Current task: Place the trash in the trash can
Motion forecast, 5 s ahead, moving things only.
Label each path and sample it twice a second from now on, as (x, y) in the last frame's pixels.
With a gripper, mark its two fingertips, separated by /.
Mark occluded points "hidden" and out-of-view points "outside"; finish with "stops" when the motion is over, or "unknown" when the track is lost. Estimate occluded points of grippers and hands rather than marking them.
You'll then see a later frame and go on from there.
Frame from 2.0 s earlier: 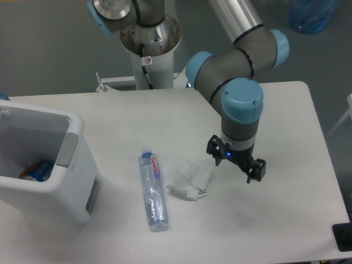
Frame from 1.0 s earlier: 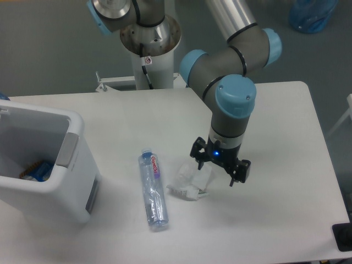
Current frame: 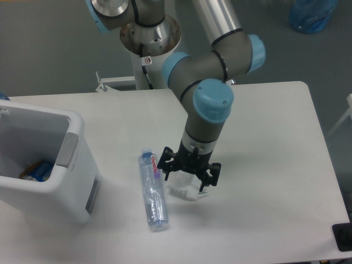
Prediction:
clear plastic bottle: (153, 189) (153, 189) (153, 189) (154, 189) (157, 190) (160, 190) (161, 191) (154, 187) (123, 167) (78, 139) (31, 139)
gripper: (200, 188)/(168, 178) (181, 194)/(150, 187) (179, 206)/(148, 204) (171, 214)/(141, 213) (171, 216)/(148, 217) (166, 218)/(154, 219) (172, 215)/(159, 216) (172, 215)/(157, 214) (129, 180)/(110, 174) (81, 153)/(61, 142) (27, 153)/(7, 139)

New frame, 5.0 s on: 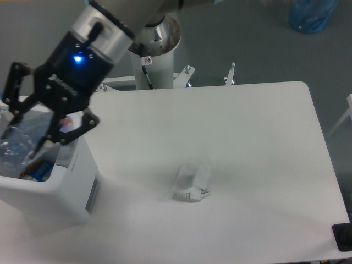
clear plastic bottle: (31, 139) (13, 132) (21, 143) (26, 151) (26, 155) stops
crumpled white plastic wrapper: (191, 181) (191, 181) (191, 181) (191, 181) (191, 181) (191, 181) (191, 181) (191, 181) (193, 184) (182, 194) (141, 189)
gripper: (27, 153)/(7, 139) outside (10, 160)/outside (25, 161)/outside (144, 183)/(99, 165) (199, 184)/(163, 174) (213, 180)/(182, 174) (207, 191)/(184, 185) (196, 192)/(196, 192) (191, 201)/(191, 201) (158, 210)/(158, 210)

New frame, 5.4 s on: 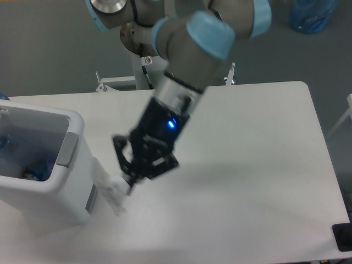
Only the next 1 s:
crumpled white plastic wrapper: (109, 186) (85, 178) (60, 170)
gripper: (126, 190)/(126, 190) (18, 133)/(18, 133) (20, 134)/outside

